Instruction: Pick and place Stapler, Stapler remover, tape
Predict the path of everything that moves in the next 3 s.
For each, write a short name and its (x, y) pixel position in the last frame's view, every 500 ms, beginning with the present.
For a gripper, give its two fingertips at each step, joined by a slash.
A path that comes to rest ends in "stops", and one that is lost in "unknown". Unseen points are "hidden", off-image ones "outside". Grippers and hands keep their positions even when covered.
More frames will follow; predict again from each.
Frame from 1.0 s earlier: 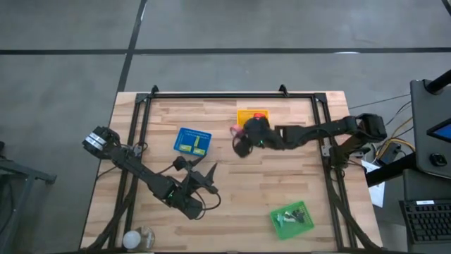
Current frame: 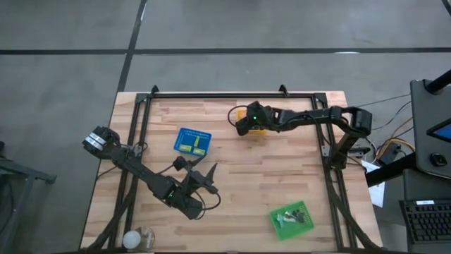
robot's left gripper: (206, 153)/(216, 162) (216, 159)/(221, 166) (223, 166)/(223, 167) (192, 154)/(192, 155) (178, 152)/(178, 152) stops
robot's right gripper: (242, 120)/(247, 117) (237, 132)/(241, 126) (247, 160)/(247, 160) (269, 162)/(269, 162) (284, 158)/(284, 158) stops

